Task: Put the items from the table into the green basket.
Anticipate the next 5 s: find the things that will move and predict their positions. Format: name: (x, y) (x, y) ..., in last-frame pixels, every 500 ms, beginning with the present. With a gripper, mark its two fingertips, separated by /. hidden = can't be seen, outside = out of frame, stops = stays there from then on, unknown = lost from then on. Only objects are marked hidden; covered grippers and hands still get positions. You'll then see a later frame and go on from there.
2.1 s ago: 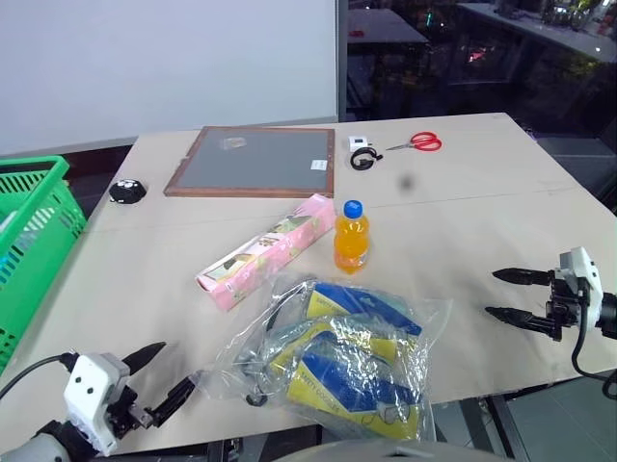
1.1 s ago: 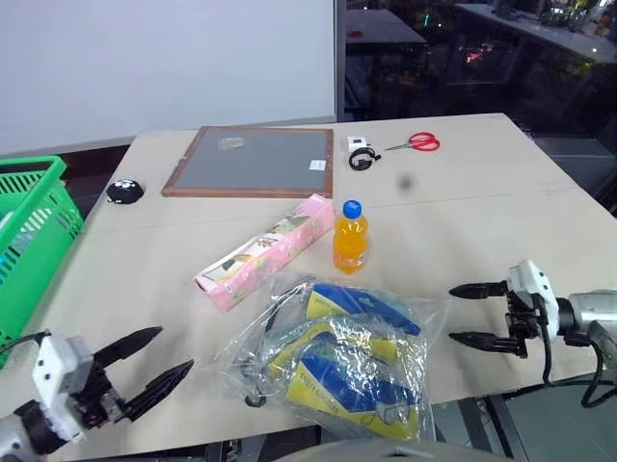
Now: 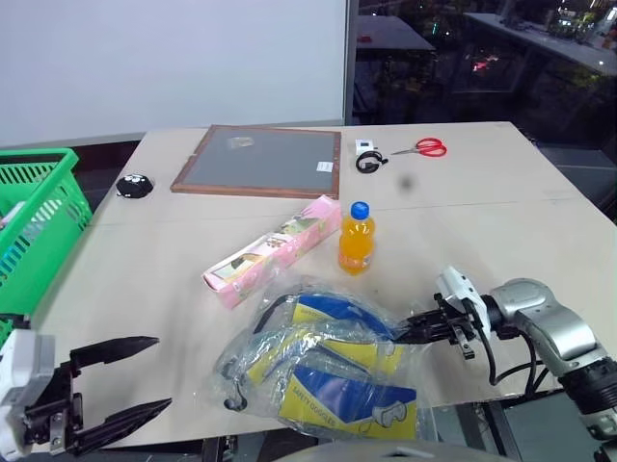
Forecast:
clear plastic bag of safety goggles: (324, 362) (432, 339) (501, 286) (513, 262) (511, 253) (519, 257) (516, 256) (508, 253) stops
orange soda bottle: (358, 240) (359, 239) (359, 239) (343, 239) (328, 241) (341, 240) (339, 230) (330, 214) (338, 213) (343, 212) (343, 213)
long pink box: (274, 250) (274, 250) (274, 250) (259, 256) (243, 264) (257, 258) (254, 259) (243, 264) stops
left gripper: (160, 340)/(173, 399) (173, 326)/(184, 385) (191, 297)/(204, 353) (204, 278)/(218, 332) (213, 269)/(227, 320) (276, 259)/(305, 289) (311, 235)/(342, 256) (322, 227)/(351, 246) (317, 228)/(350, 239) (323, 222)/(359, 231) (326, 209)/(362, 218)
right gripper: (394, 332)/(392, 341) (481, 307)/(479, 314) (550, 266)/(549, 271) (577, 245)/(580, 265) (579, 218)/(590, 265) (493, 250)/(483, 291) (494, 254)/(480, 295) (494, 254)/(478, 294) (494, 251)/(478, 290) (492, 250)/(475, 288) (485, 249)/(468, 286)

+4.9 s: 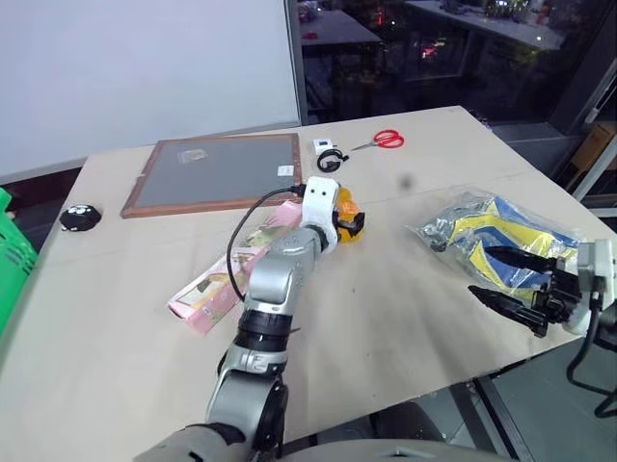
clear plastic bag of safety goggles: (505, 251) (505, 251) (501, 249) (495, 247) (496, 248) (511, 254) (530, 262) (542, 268) (566, 282) (564, 280) (554, 275)
orange soda bottle: (345, 213) (336, 213) (330, 215) (325, 213) (314, 217) (266, 208) (168, 171) (20, 172) (4, 256) (8, 269) hidden
long pink box: (238, 266) (238, 266) (235, 268) (229, 271) (228, 270) (239, 259) (253, 244) (256, 242) (276, 235) (275, 235) (266, 239)
left gripper: (328, 205)/(364, 214) (319, 227)/(354, 234) (315, 229)/(347, 233) (312, 229)/(342, 233) (299, 236)/(332, 240) (253, 232)/(292, 235) (161, 202)/(210, 203) (22, 198)/(68, 202) (0, 214)/(16, 208) (35, 213)/(57, 211) (188, 213)/(221, 239)
right gripper: (484, 249)/(468, 287) (487, 247)/(469, 285) (493, 239)/(469, 275) (496, 236)/(469, 271) (488, 233)/(463, 268) (470, 222)/(450, 259) (450, 208)/(434, 248) (405, 190)/(395, 233) (361, 183)/(352, 228) (367, 187)/(358, 230) (389, 198)/(377, 237)

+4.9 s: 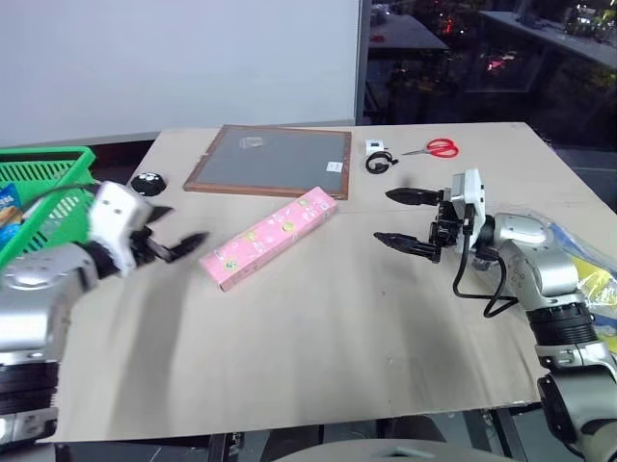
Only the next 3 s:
clear plastic bag of safety goggles: (558, 277) (536, 265) (530, 263) (530, 262) (532, 264) (556, 279) (571, 288)
long pink box: (270, 238) (251, 244) (246, 245) (225, 222) (131, 135) hidden hidden
left gripper: (174, 208)/(209, 233) (241, 234)/(266, 262) (237, 235)/(259, 259) (216, 216)/(227, 226) (118, 127)/(130, 141) outside outside
right gripper: (385, 193)/(373, 234) (406, 214)/(391, 251) (407, 217)/(391, 254) (402, 211)/(388, 249) (384, 191)/(373, 234) (366, 186)/(359, 232) (356, 184)/(352, 231)

